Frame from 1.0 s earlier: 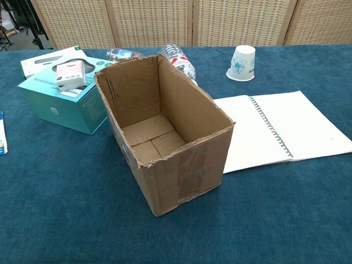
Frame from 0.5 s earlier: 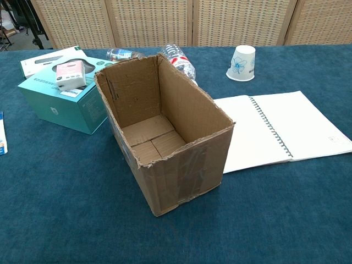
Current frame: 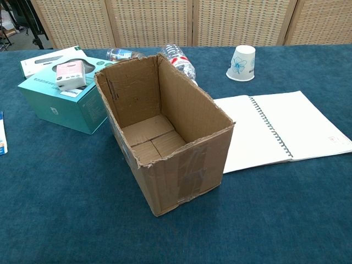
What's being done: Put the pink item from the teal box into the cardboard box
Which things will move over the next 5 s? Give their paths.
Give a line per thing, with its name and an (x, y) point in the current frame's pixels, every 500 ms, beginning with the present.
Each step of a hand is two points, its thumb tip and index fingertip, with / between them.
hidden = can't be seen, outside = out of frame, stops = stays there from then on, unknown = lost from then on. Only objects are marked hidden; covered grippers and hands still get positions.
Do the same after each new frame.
pink and white tissue pack: (71, 75) (71, 75) (71, 75) (71, 75) (71, 75) (71, 75) (71, 75) (71, 75) (73, 74) (63, 75) (57, 53)
five-fingered robot hand: outside outside outside (33, 64)/(57, 25) (42, 71)/(66, 37) (55, 80)/(77, 48) (63, 87)/(87, 57) (57, 86)/(83, 58) (64, 89)/(88, 64) (59, 89)/(80, 70) (54, 69)/(72, 50)

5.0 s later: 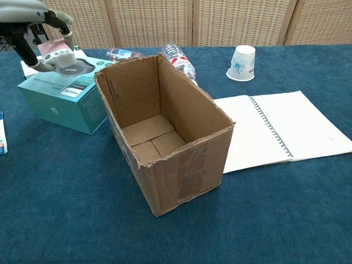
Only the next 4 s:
pink and white tissue pack: (57, 53) (81, 16) (134, 14) (153, 18) (152, 17) (159, 127) hidden hidden hidden
five-fingered robot hand: (54, 69)/(72, 50) (78, 36)/(99, 8) (130, 36)/(151, 3) (150, 39)/(171, 7) (146, 38)/(169, 6) (149, 47)/(175, 1) (109, 36)/(130, 0) (13, 26)/(25, 0) outside

